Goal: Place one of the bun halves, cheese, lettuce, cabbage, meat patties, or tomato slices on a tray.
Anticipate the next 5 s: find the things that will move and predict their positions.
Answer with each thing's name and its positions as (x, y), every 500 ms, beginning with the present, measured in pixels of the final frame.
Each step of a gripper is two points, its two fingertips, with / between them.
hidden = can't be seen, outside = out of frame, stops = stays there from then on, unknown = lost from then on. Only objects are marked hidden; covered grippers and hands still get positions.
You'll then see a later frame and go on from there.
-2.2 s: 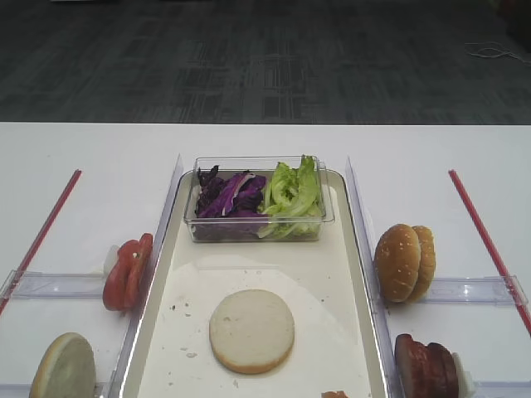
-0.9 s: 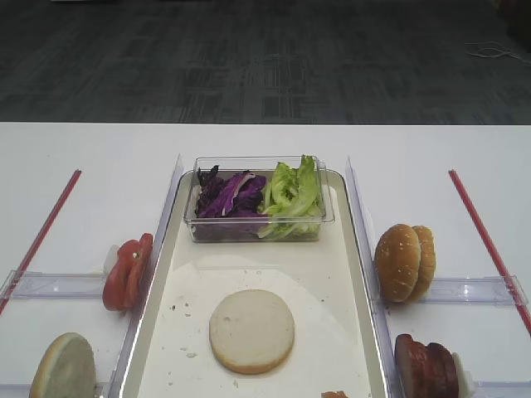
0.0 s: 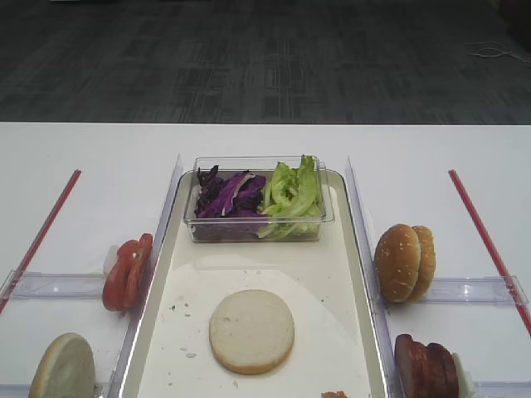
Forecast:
robot's left gripper: outside outside outside/(7, 177) outside/(20, 187) (30, 188)/(64, 188) (94, 211)/(126, 212) (115, 232)/(146, 232) (125, 250)/(154, 250) (133, 265)/(161, 266) (139, 268)/(156, 269) (141, 267)/(142, 268)

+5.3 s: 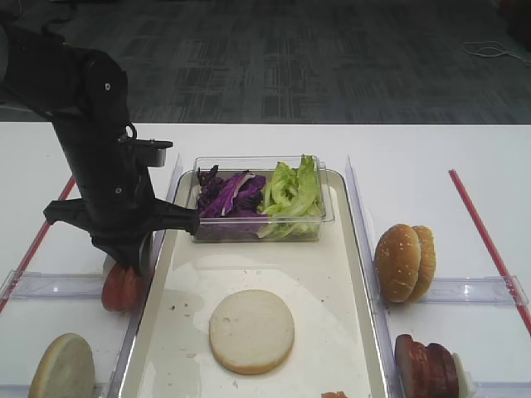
red tomato slices: (135, 271) (128, 260) (120, 235) (111, 214) (129, 249) (193, 261) (228, 288) (244, 292) (256, 305) (262, 317) (261, 316)
robot's left gripper: (139, 267)/(140, 267) (129, 257)/(130, 257) (119, 232)/(120, 232) (111, 206)/(112, 206) (128, 247)/(129, 247) (201, 260)/(202, 260) (230, 284)/(231, 284) (245, 286)/(246, 285) (261, 304)/(261, 303) (262, 315)/(262, 315) (260, 312)/(262, 312)

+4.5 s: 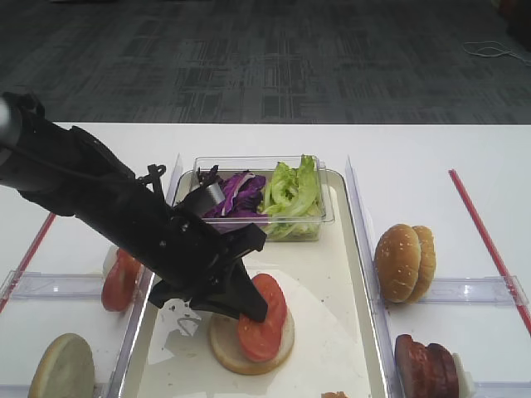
red tomato slices: (262, 318) (261, 316) (252, 320) (251, 320) (249, 322) stops
robot's left gripper: (262, 315)/(262, 315) (260, 312)/(262, 312) (248, 320)/(259, 315) (245, 320)/(257, 315) (236, 319)/(249, 314) (219, 305)/(234, 301) (176, 283)/(193, 282) (129, 246)/(147, 246) (122, 223)/(141, 224) (79, 206)/(97, 205) (32, 185)/(51, 185)

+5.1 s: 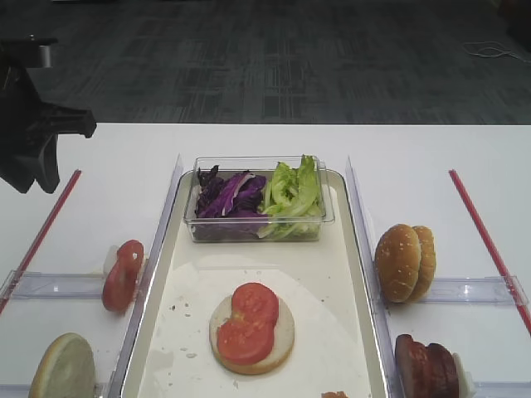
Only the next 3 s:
robot's left gripper: (30, 185)/(49, 184) outside/(4, 221) outside outside outside stops

